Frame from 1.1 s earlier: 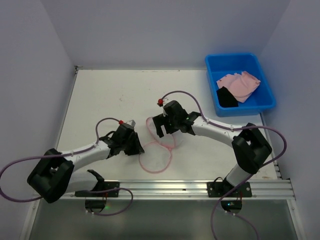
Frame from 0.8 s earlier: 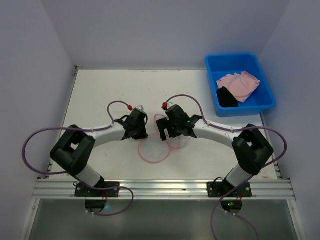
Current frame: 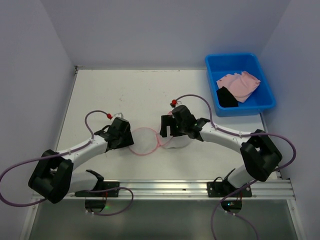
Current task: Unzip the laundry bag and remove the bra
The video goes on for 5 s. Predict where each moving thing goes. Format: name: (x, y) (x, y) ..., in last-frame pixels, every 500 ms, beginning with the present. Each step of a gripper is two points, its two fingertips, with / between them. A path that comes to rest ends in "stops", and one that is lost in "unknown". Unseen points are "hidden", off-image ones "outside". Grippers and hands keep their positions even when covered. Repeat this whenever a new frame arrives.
white mesh laundry bag with pink trim: (162, 136) (162, 136) (158, 132) (157, 129) (159, 130) (162, 130) (167, 129) (171, 128) (176, 126) stops
robot's left gripper: (123, 145)/(132, 142) (130, 140)/(130, 140) (125, 124)/(125, 124) (143, 113)/(143, 113) (161, 119)/(161, 119) (169, 126)/(169, 126) (174, 122)/(174, 122) (171, 115)/(171, 115) (168, 110)/(168, 110) (187, 117)/(187, 117) (181, 134)/(193, 137)
robot's right gripper: (161, 133)/(175, 132) (162, 131)/(176, 129) (174, 126)/(183, 126) (165, 132)/(169, 131) (160, 130)/(164, 130) (160, 129)/(166, 131) (166, 124)/(175, 125) (171, 122)/(182, 123) (178, 115)/(190, 117) (201, 117)/(213, 123) (209, 115)/(220, 122)

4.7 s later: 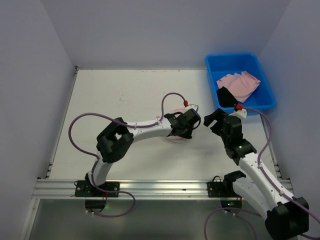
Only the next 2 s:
robot's left gripper: (186, 133)/(190, 134) (182, 124)/(198, 127) (142, 101)/(159, 99) (93, 115)/(112, 110) (82, 126)/(100, 120)
robot's right gripper: (206, 117)/(217, 124) (212, 113)/(225, 120) (234, 111)/(252, 116) (245, 123)/(264, 128) (235, 125)/(254, 129)

